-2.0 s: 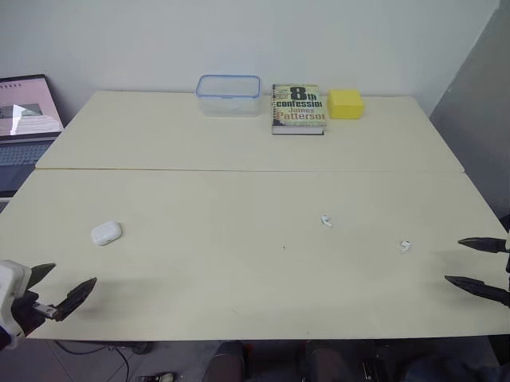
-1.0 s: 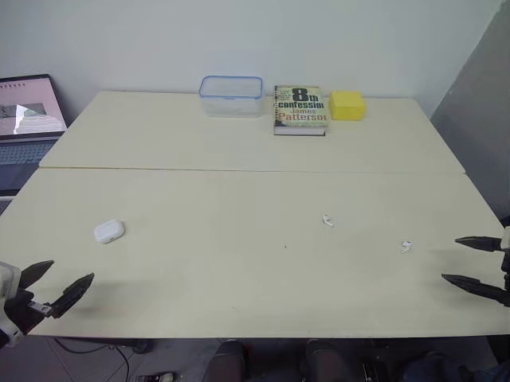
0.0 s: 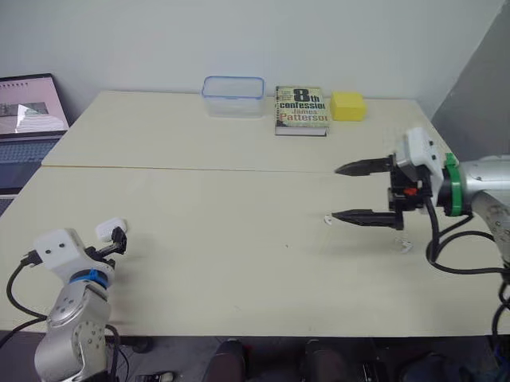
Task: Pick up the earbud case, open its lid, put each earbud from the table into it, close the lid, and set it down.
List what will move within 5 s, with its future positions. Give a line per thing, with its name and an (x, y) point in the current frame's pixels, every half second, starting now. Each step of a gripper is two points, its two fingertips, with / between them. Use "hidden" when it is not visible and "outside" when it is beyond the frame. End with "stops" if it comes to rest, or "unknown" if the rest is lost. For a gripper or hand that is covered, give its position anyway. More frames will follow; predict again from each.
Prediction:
white earbud case: (110, 231) (110, 231) (113, 229) (128, 227) (274, 234) (284, 238) (284, 238) (286, 236) (288, 233) (292, 238) (296, 242)
left gripper: (80, 238)/(119, 228) (93, 235)/(129, 223) (97, 234)/(129, 224) (114, 229)/(143, 224) (273, 218)/(283, 249) (285, 221)/(289, 257) (286, 222)/(289, 257) (280, 222)/(285, 260) (274, 222)/(280, 263) (283, 225)/(289, 264) (292, 227)/(297, 265)
right gripper: (334, 171)/(331, 214) (300, 171)/(300, 213) (299, 176)/(298, 220) (312, 187)/(309, 229) (312, 233)/(306, 256) (285, 236)/(279, 251) (280, 236)/(273, 248) (283, 236)/(276, 247) (285, 235)/(279, 246) (291, 235)/(286, 250) (297, 236)/(294, 253)

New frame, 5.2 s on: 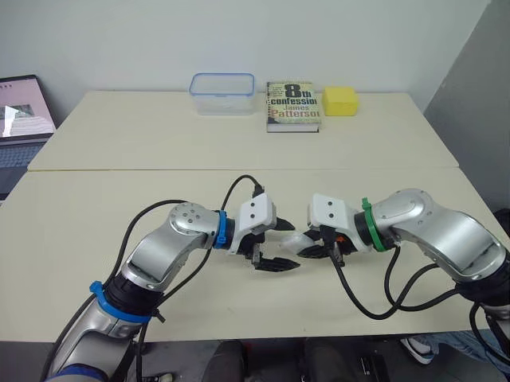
white earbud case: (297, 244) (299, 245) (298, 242) (296, 235) (293, 229) (286, 221) (274, 212) (262, 203) (240, 194) (218, 186) (229, 187)
left gripper: (296, 228)/(300, 265) (296, 234)/(300, 258) (294, 236)/(299, 251) (292, 231)/(298, 245) (289, 226)/(296, 238) (282, 221)/(291, 230) (270, 214)/(280, 222) (258, 207)/(270, 213) (237, 198)/(249, 202) (217, 191)/(229, 193) (227, 192)/(239, 196)
right gripper: (300, 236)/(296, 255) (301, 237)/(298, 255) (300, 231)/(298, 252) (297, 214)/(296, 244) (295, 198)/(294, 236) (298, 186)/(297, 229) (310, 180)/(306, 224) (322, 175)/(316, 218) (365, 195)/(355, 236) (411, 224)/(395, 262) (382, 217)/(359, 247)

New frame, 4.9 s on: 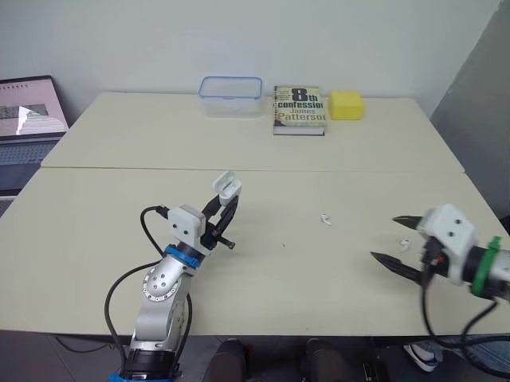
white earbud case: (228, 187) (233, 187) (234, 188) (237, 194) (240, 202) (242, 204) (248, 205) (247, 206) (248, 205) (251, 200) (257, 192)
white earbud: (327, 220) hidden hidden hidden (379, 286) (379, 286) (379, 286) (379, 286) (380, 284) (362, 256) (312, 199)
left gripper: (226, 192)/(238, 196) (231, 192)/(244, 196) (232, 192)/(245, 196) (235, 198)/(248, 202) (237, 206)/(250, 210) (240, 208)/(253, 212) (245, 208)/(258, 213) (245, 210)/(257, 214) (245, 209)/(258, 213) (248, 204)/(261, 208) (254, 196)/(267, 200)
right gripper: (392, 219)/(370, 252) (343, 210)/(316, 226) (331, 214)/(317, 221) (336, 250)/(331, 258) (369, 280)/(371, 296) (368, 270)/(374, 307) (379, 259)/(383, 297) (377, 272)/(379, 295) (378, 278)/(378, 289) (359, 252)/(358, 262) (309, 194)/(306, 204)

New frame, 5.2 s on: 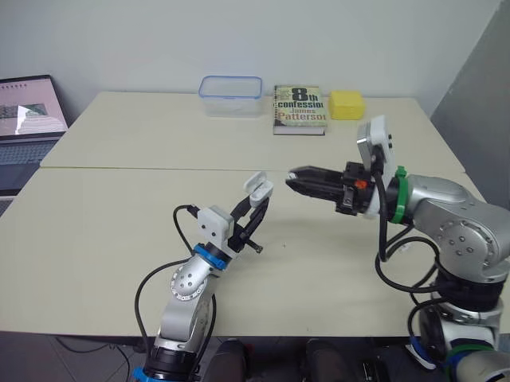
white earbud case: (259, 189) (261, 186) (263, 184) (264, 182) (265, 181) (265, 179) (264, 179) (265, 179) stops
white earbud: (292, 176) (282, 173) (271, 171) (264, 171) (264, 175) (264, 180) (264, 183) (264, 183) (262, 184) stops
left gripper: (256, 193)/(269, 197) (259, 191)/(272, 195) (261, 188)/(275, 193) (263, 187)/(277, 192) (264, 186)/(277, 191) (264, 185)/(277, 190) (263, 184)/(276, 188) (263, 184)/(277, 188) (261, 185)/(274, 189) stops
right gripper: (289, 171)/(285, 181) (280, 168)/(275, 177) (271, 166)/(264, 173) (266, 165)/(258, 173) (266, 169)/(258, 177) (266, 172)/(255, 183) (325, 182)/(304, 200) (412, 201)/(380, 222) (444, 232)/(404, 240) (424, 238)/(391, 238) (415, 236)/(393, 236)

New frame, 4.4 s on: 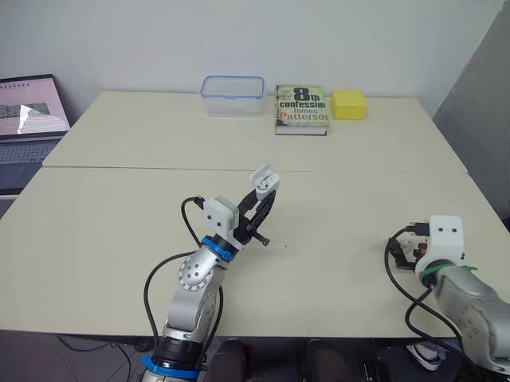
white earbud case: (265, 181) (265, 183) (265, 184) (262, 189) (258, 194) (259, 198) (260, 198) (260, 199) (262, 195) (265, 186) (266, 183)
white earbud: (263, 185) (263, 187) (263, 188) (260, 193) (256, 198) (257, 202) (258, 202) (258, 203) (260, 199) (264, 190) (265, 188)
white earbud: (406, 247) hidden hidden hidden (414, 289) (417, 291) (419, 293) (418, 292) (376, 249) (308, 177) (283, 170)
left gripper: (263, 186)/(276, 191) (263, 188)/(275, 192) (262, 189)/(275, 193) (259, 194)/(272, 198) (256, 199)/(269, 203) (256, 202)/(269, 207) (257, 203)/(271, 208) (257, 204)/(270, 208) (260, 199)/(272, 204) (263, 191)/(276, 196) (264, 188)/(277, 193)
right gripper: (426, 239)/(390, 238) (417, 237)/(392, 237) (407, 234)/(394, 235) (405, 251)/(402, 260) (404, 272)/(412, 292) (408, 269)/(419, 296) (413, 270)/(419, 296) (414, 282)/(416, 298) (374, 242)/(372, 253) (306, 170)/(300, 181) (281, 163)/(275, 173)

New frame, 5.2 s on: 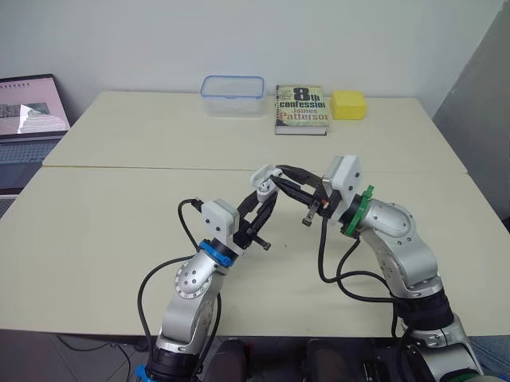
white earbud case: (266, 182) (266, 184) (264, 183) (280, 189) (320, 214) (324, 221) (326, 227) (326, 233) (321, 235) (294, 236) (280, 237)
white earbud: (265, 187) (265, 189) (262, 188) (277, 192) (314, 214) (317, 222) (320, 226) hidden hidden hidden hidden
white earbud: (277, 173) (275, 175) (272, 181) (288, 186) (330, 214) (334, 222) (336, 227) hidden hidden hidden hidden
left gripper: (264, 187)/(277, 192) (265, 189)/(278, 193) (261, 189)/(275, 193) (277, 193)/(291, 199) (313, 216)/(325, 229) (317, 224)/(328, 237) (319, 229)/(330, 243) (319, 230)/(330, 245) (315, 233)/(326, 246) (291, 237)/(299, 245) (280, 240)/(289, 248)
right gripper: (276, 166)/(270, 177) (274, 168)/(269, 179) (282, 161)/(266, 189) (345, 156)/(328, 186) (372, 188)/(368, 198) (347, 197)/(344, 204) (332, 207)/(330, 211) (333, 214)/(331, 218) (335, 214)/(333, 218) (340, 213)/(339, 216) (335, 236)/(334, 240)

